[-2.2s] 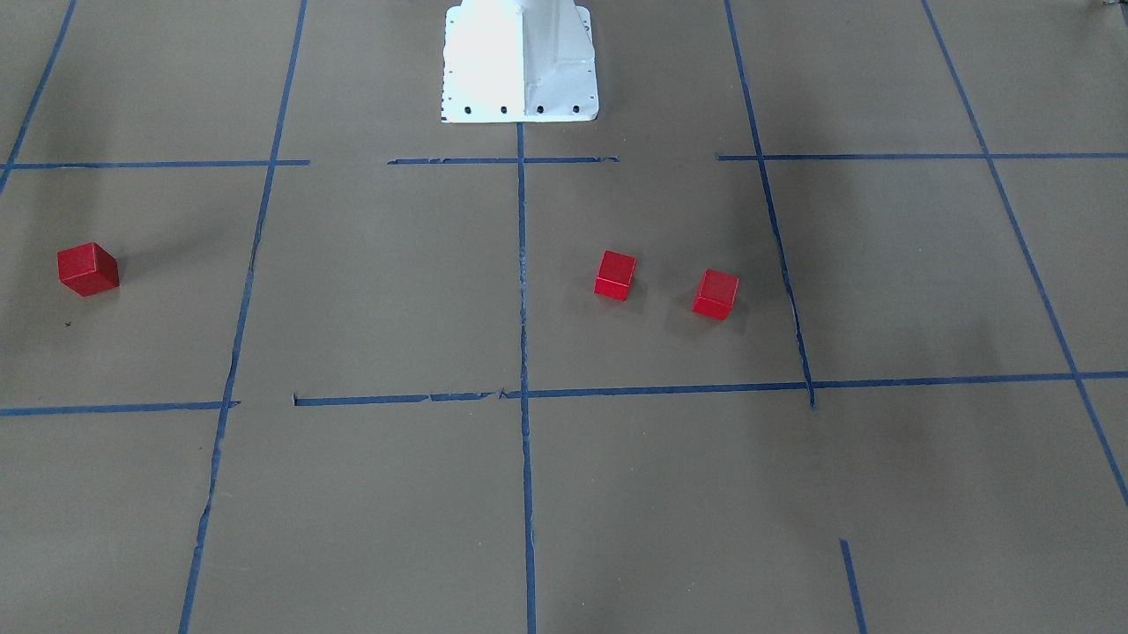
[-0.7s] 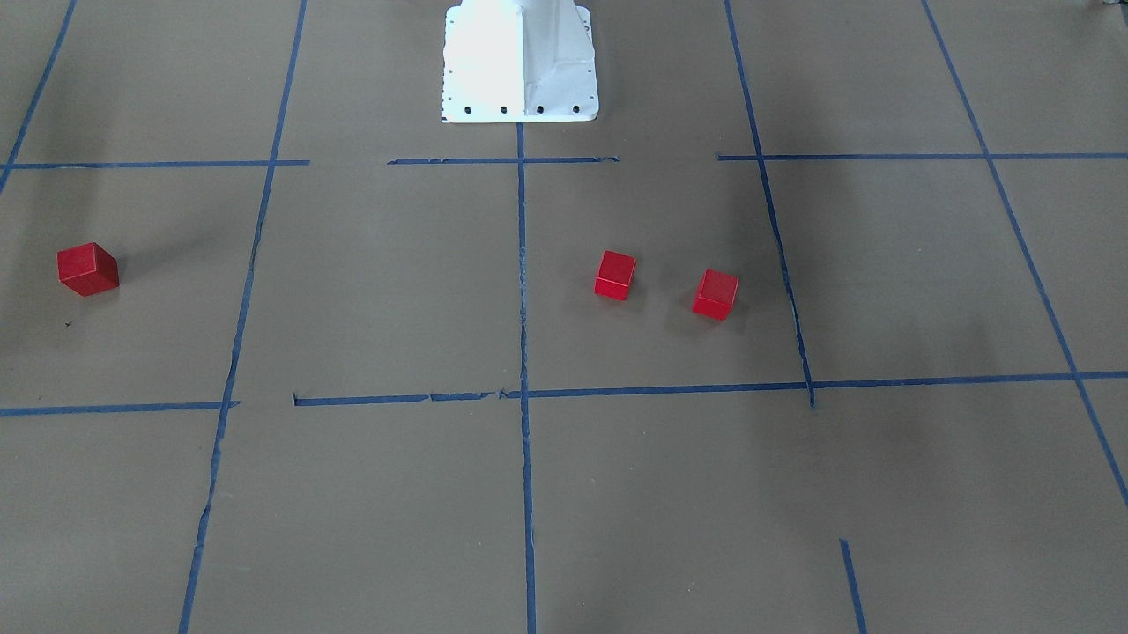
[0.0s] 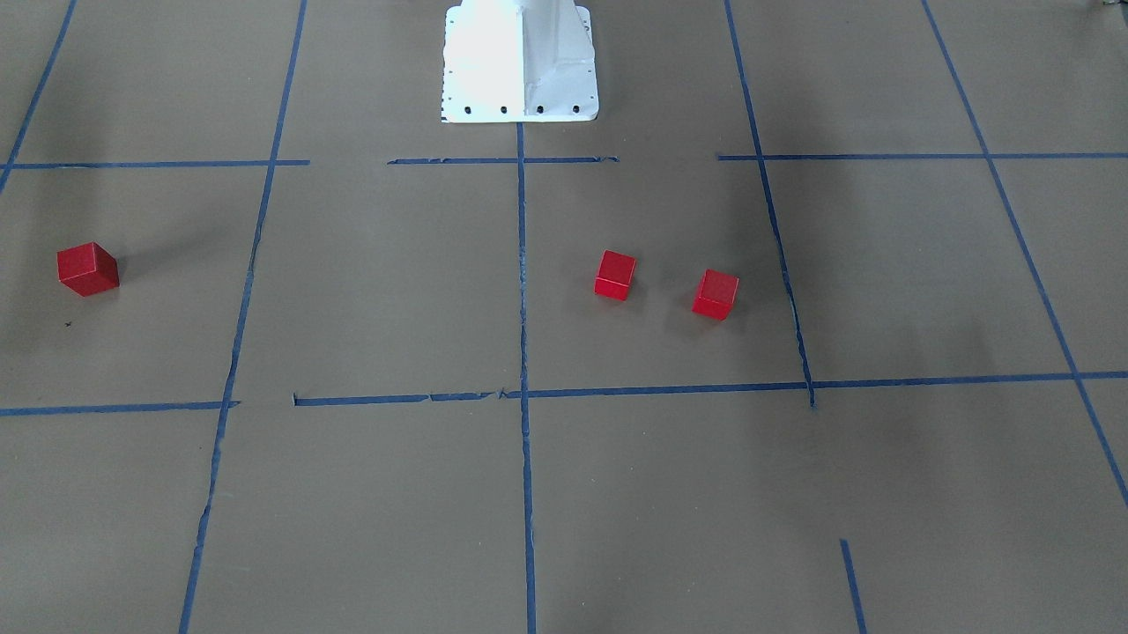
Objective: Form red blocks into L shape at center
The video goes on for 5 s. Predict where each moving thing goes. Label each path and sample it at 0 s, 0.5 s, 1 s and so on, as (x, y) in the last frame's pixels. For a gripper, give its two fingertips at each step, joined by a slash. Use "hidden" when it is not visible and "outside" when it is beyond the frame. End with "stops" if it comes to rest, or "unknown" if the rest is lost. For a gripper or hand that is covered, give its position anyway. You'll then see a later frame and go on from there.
red cube: (88, 268) (88, 268) (88, 268) (88, 268) (88, 268) (96, 269) (103, 271) (179, 261) (294, 245) (408, 230) (468, 227)
robot's right gripper: outside outside (60, 228)/outside (100, 250)/(30, 265) (113, 256)/(45, 272) (114, 260)/(49, 277) (119, 271)/(69, 285) (161, 261)/(124, 273) (306, 245)/(271, 254) (441, 233)/(406, 238) (509, 244)/(474, 246)

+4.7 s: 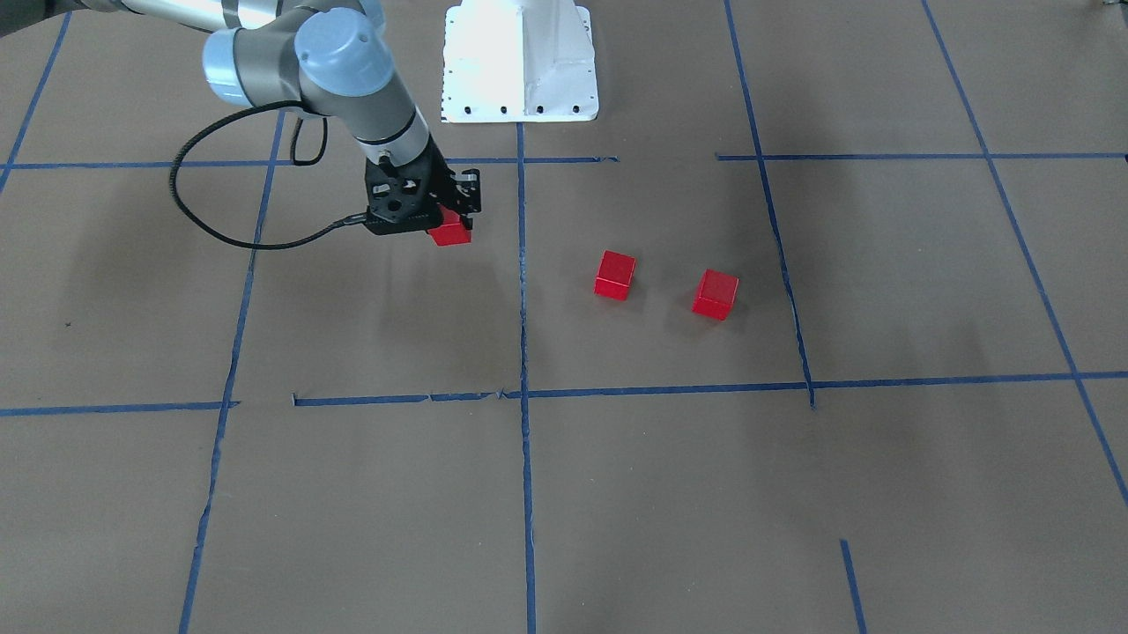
red cube: (451, 224) (478, 230) (504, 236) (514, 235) stops
robot's left gripper: outside outside outside outside outside outside outside outside outside/(1126, 163) (1098, 199)/(1043, 180) (960, 234)/(906, 206)
robot's right gripper: (475, 234)/(440, 238) (519, 249)/(484, 250) (531, 252)/(497, 252) (533, 248)/(500, 248) (535, 245)/(501, 246) (538, 242)/(504, 243) (538, 242)/(504, 243) (542, 241)/(499, 242) (553, 227)/(494, 232) (507, 210)/(443, 213) (433, 217)/(366, 224)

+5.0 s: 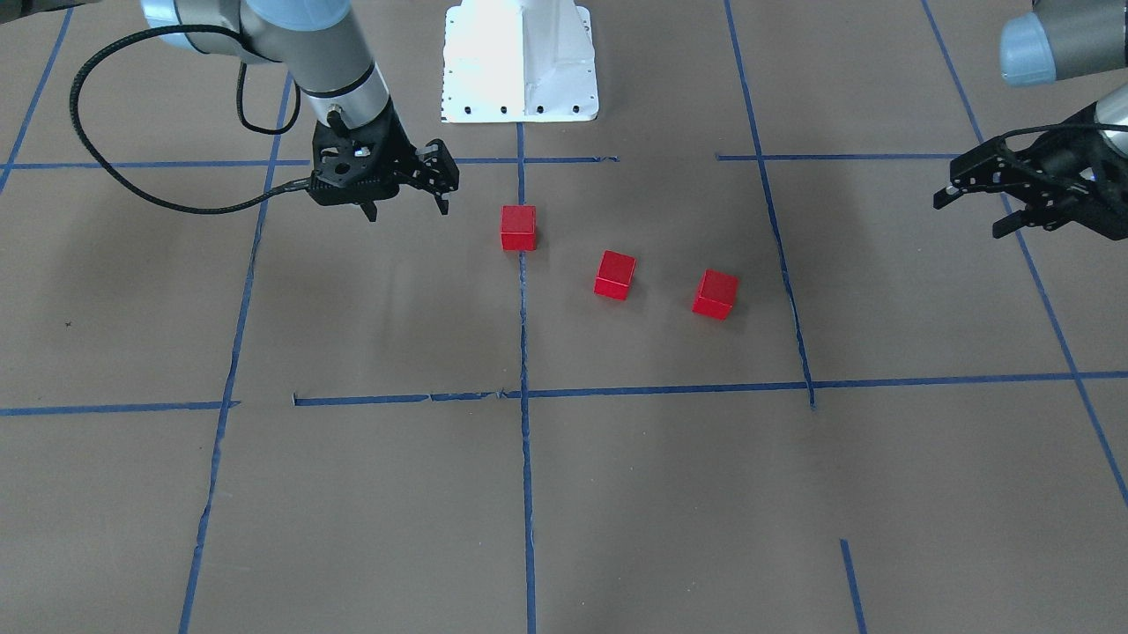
red cube: (615, 275) (615, 275) (615, 275) (616, 275) (617, 276) (618, 278) (615, 280) (603, 279) (576, 270) (548, 262) (528, 254)
robot's left gripper: (953, 234)/(899, 207) (794, 236)/(737, 209) (687, 246)/(629, 224) (658, 262)/(599, 242) (641, 277)/(584, 258) (636, 292)/(587, 276) (636, 301)/(603, 292) (596, 286)/(560, 286) (555, 277)/(520, 280) (544, 270)/(510, 272) (542, 266)/(508, 268)
robot's right gripper: (429, 218)/(362, 225) (340, 232)/(270, 239) (297, 229)/(228, 239) (285, 229)/(217, 241) (283, 231)/(215, 243) (283, 230)/(215, 243) (283, 230)/(214, 242) (283, 229)/(214, 242) (273, 227)/(205, 238) stops

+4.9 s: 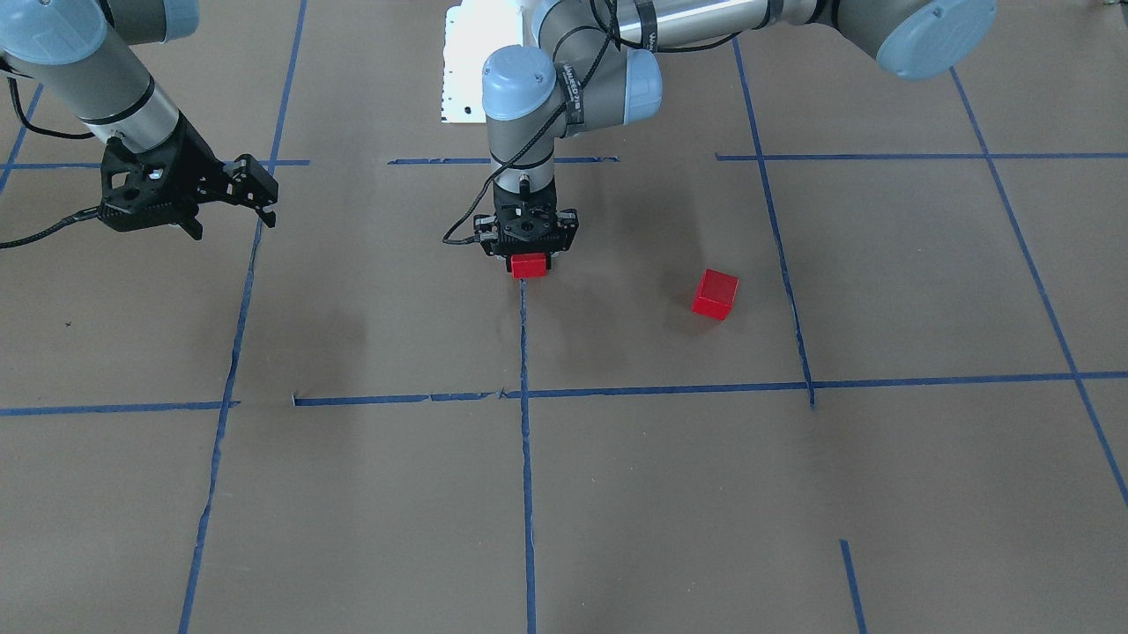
robot's left gripper: (543, 267)/(509, 269) (540, 265)/(506, 267) (539, 264)/(506, 266) (538, 262)/(505, 264) (537, 262)/(504, 264) (538, 264)/(500, 264) (542, 256)/(483, 254) (607, 246)/(545, 238) (716, 271)/(653, 256) (755, 298)/(695, 280) (755, 301)/(696, 285)

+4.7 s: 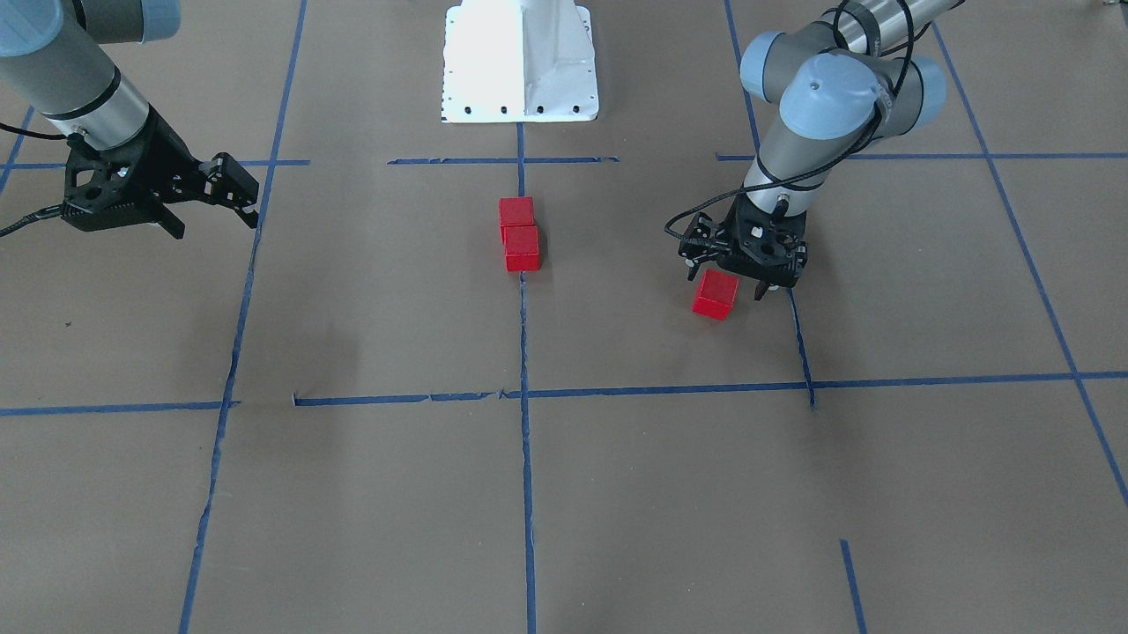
red cube: (716, 294) (715, 295) (714, 295) (708, 293) (690, 283) (672, 273) (652, 265) (628, 261) (604, 256) (582, 253) (566, 250)
robot's left gripper: (756, 301)/(696, 284) (755, 303)/(696, 287) (751, 308)/(693, 292) (742, 307)/(691, 292) (708, 296)/(675, 287) (679, 280)/(644, 283) (641, 234)/(616, 254) (609, 229)/(598, 257) (596, 239)/(598, 269) (568, 255)/(573, 284) (554, 246)/(558, 275)

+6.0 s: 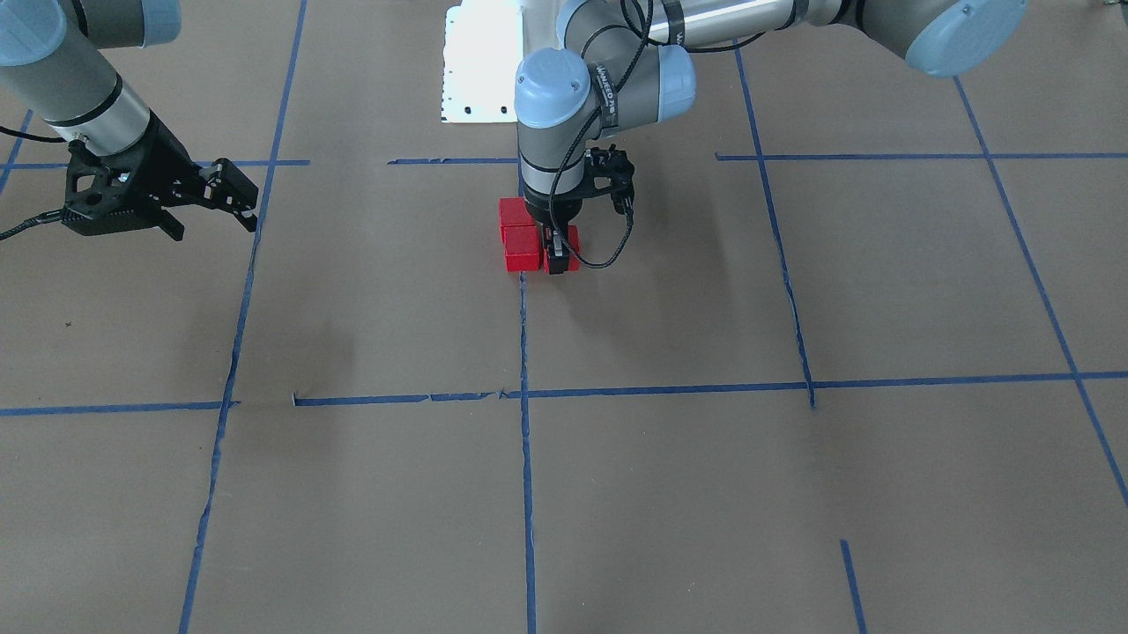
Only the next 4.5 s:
robot's left gripper: (550, 246)/(554, 275) (549, 247)/(553, 275) (546, 244)/(550, 272) (544, 243)/(547, 271) (543, 240)/(546, 275) (538, 228)/(542, 277) (545, 206)/(548, 257) (571, 186)/(566, 238) (629, 185)/(606, 231) (711, 203)/(666, 234)
robot's right gripper: (251, 229)/(183, 236) (252, 228)/(184, 236) (251, 229)/(183, 236) (251, 228)/(183, 236) (251, 228)/(183, 236) (251, 229)/(183, 236) (252, 229)/(184, 237) (248, 229)/(179, 237) (198, 244)/(127, 247) (114, 268)/(40, 270)

